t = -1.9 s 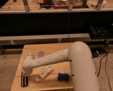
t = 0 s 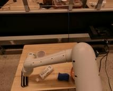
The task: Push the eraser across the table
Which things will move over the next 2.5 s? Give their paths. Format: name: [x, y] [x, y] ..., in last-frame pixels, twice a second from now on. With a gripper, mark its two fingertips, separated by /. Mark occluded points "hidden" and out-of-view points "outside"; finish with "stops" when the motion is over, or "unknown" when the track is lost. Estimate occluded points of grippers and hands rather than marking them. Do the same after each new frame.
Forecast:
black and white striped eraser: [25, 79] [25, 79] [25, 79] [22, 79] [18, 81] [14, 83]
robot's right gripper: [25, 75]/[24, 76] [26, 76]/[25, 76] [27, 76]/[26, 76] [25, 78]/[24, 78] [20, 80]/[19, 80] [16, 82]/[15, 82]

